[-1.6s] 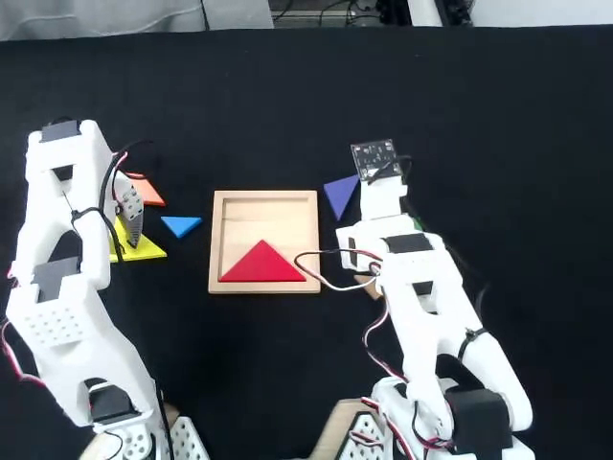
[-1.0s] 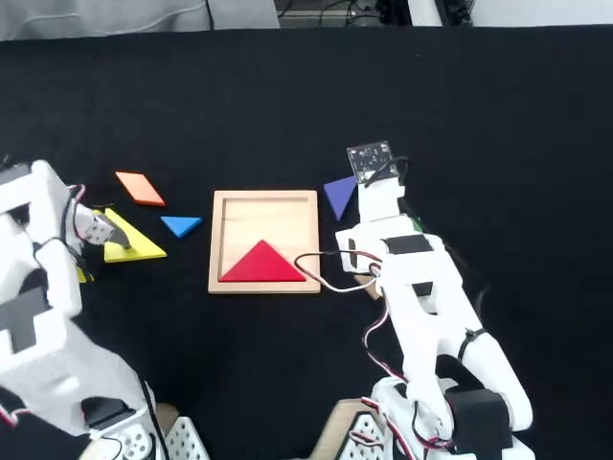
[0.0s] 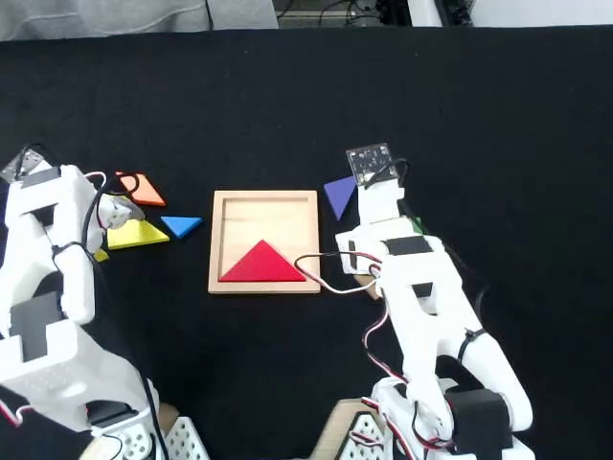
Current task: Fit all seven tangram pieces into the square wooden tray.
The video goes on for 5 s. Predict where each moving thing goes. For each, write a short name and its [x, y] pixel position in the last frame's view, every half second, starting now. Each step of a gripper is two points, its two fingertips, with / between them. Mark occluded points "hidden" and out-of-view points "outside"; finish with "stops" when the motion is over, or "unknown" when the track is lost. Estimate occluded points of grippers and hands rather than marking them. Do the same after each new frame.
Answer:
yellow large triangle: [129, 227] [131, 230] [133, 233] [147, 255] [147, 258] [148, 258] [151, 258] [148, 252] [126, 225] [122, 207] [122, 208]
orange parallelogram: [140, 189] [140, 188] [141, 188] [151, 184] stops
left gripper: [104, 258]/[145, 218] [105, 256]/[152, 228] [106, 254]/[159, 239] [123, 247]/[160, 263] [113, 252]/[157, 250] [113, 266]/[164, 254] [125, 279]/[178, 272] [126, 283]/[179, 278] [95, 249]/[145, 233] [111, 205]/[165, 168] [123, 197]/[158, 155]

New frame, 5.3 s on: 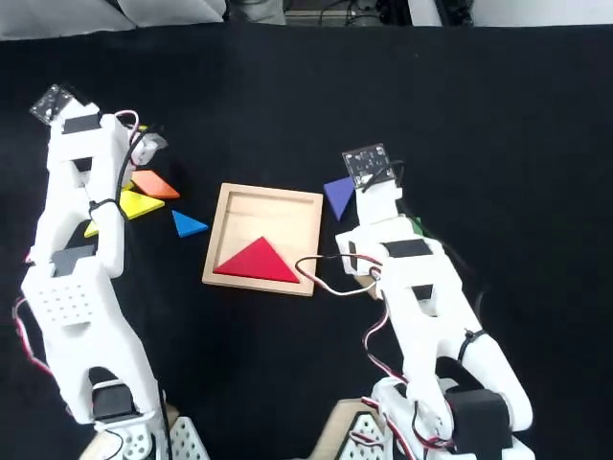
yellow large triangle: [122, 208] [114, 224] [110, 226] [110, 226] [110, 226] [110, 226] [109, 227] [108, 228] [107, 230] [171, 204] [229, 216]
left gripper: [130, 187]/[167, 145] [146, 222]/[193, 195] [84, 261]/[140, 241] [74, 243]/[119, 205] [102, 245]/[123, 197] [101, 237]/[118, 191] [101, 238]/[117, 205] [100, 239]/[115, 218] [100, 236]/[113, 227] [164, 206]/[182, 207] [220, 216]/[238, 222]
right gripper: [387, 266]/[405, 263] [387, 266]/[405, 263] [387, 266]/[405, 263] [387, 266]/[405, 263] [387, 266]/[405, 263] [387, 266]/[405, 263] [387, 266]/[405, 263] [387, 266]/[405, 263] [387, 266]/[405, 263] [388, 266]/[407, 263] [407, 265]/[425, 264]

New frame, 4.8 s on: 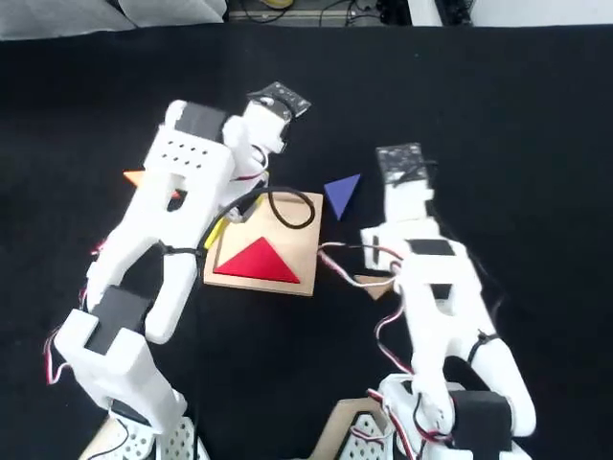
yellow large triangle: [230, 214] [227, 221] [224, 226] [223, 232] [222, 235] [227, 234] [234, 232] stops
left gripper: [221, 213]/[239, 219] [219, 220]/[237, 225] [217, 225]/[236, 229] [216, 224]/[236, 228] [209, 228]/[236, 231] [217, 226]/[245, 230] [231, 222]/[260, 227] [249, 221]/[277, 227] [248, 220]/[275, 227] [245, 217]/[270, 224] [243, 213]/[267, 220]

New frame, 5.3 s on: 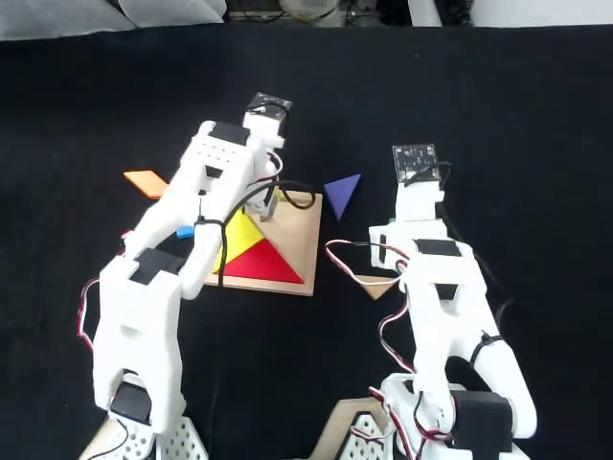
yellow large triangle: [237, 232] [237, 232] [226, 252] [219, 257] stops
orange parallelogram: [151, 184] [151, 184] [151, 184] [151, 184] hidden [151, 184] [151, 184] [151, 184] [149, 183] [149, 185] [170, 190]
square wooden tray: [264, 239] [264, 239] [256, 255] [248, 258] stops
red large triangle: [262, 264] [262, 264] [256, 281] [249, 283] stops
left gripper: [241, 211]/[265, 218] [249, 218]/[273, 228] [243, 239]/[264, 253] [224, 229]/[244, 236] [154, 194]/[184, 179] [86, 238]/[114, 221] [114, 212]/[145, 195] [133, 190]/[171, 172] [126, 191]/[162, 172] [131, 186]/[160, 173] [155, 186]/[185, 178]

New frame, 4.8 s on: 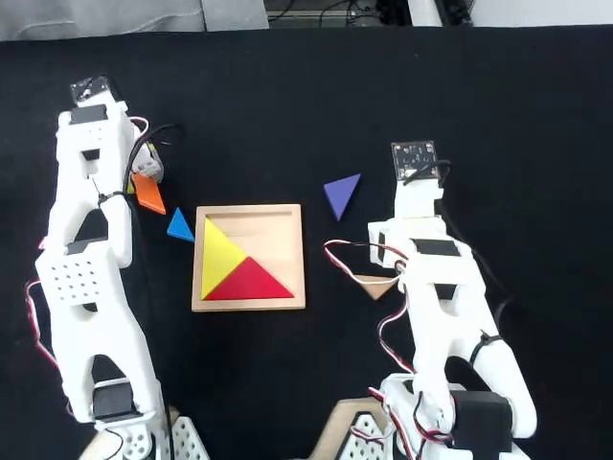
orange parallelogram: [147, 191] [205, 188] [267, 260] [276, 264] [284, 268] stops
left gripper: [131, 191]/[159, 179] [191, 179]/[223, 175] [255, 248]/[285, 244] [262, 254]/[291, 250] [269, 261]/[297, 256] [269, 261]/[305, 252] [267, 259]/[310, 244] [266, 252]/[308, 236] [266, 244]/[302, 231] [268, 243]/[297, 234] [281, 262]/[307, 252]

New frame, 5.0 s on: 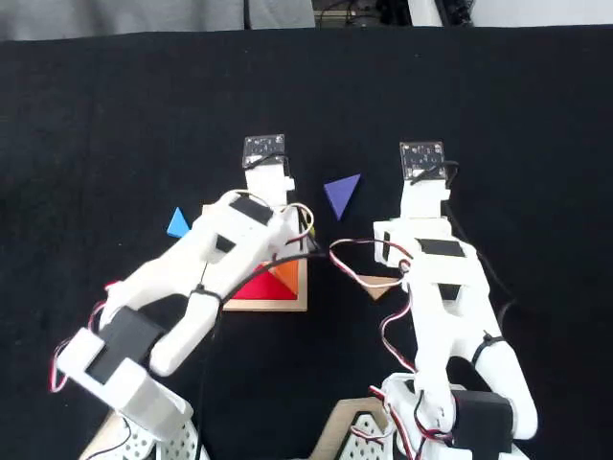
blue small triangle: [179, 227] [179, 227] hidden [179, 227] [179, 227] [180, 227] [183, 228] [188, 228] [211, 228] [234, 228] [245, 232]
left gripper: [281, 262]/[307, 252] [276, 267]/[304, 255] [156, 232]/[203, 195] [156, 237]/[185, 212] [156, 237]/[180, 217] [163, 233]/[190, 212] [163, 241]/[197, 217] [169, 243]/[202, 216] [192, 243]/[225, 216] [216, 244]/[248, 216] [232, 248]/[259, 216]

